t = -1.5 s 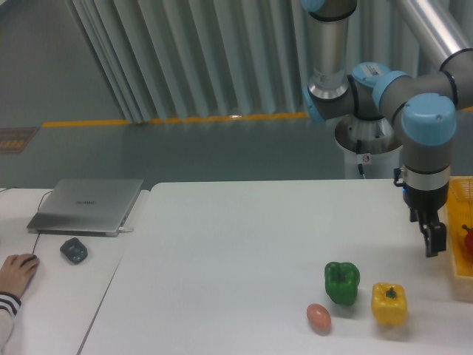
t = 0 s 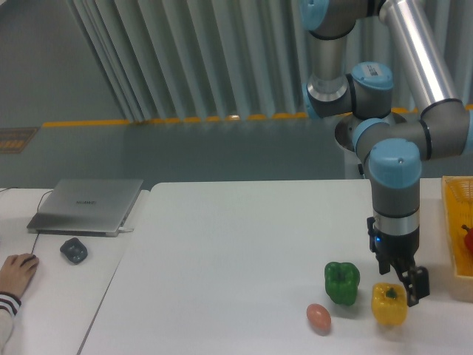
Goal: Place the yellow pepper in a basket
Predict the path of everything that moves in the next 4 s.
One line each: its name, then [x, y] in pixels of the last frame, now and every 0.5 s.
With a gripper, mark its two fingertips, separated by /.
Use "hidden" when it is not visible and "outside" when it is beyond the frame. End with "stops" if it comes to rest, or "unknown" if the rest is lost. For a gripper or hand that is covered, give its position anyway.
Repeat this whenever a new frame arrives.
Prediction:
yellow bell pepper: [389, 304] [389, 304] [390, 299] [400, 278] [435, 239] hidden hidden hidden hidden
gripper: [412, 302]/[385, 274] [404, 310]/[387, 278] [395, 310]/[382, 285] [399, 289]/[390, 274] [431, 242]/[423, 227] outside outside outside outside/[467, 186]

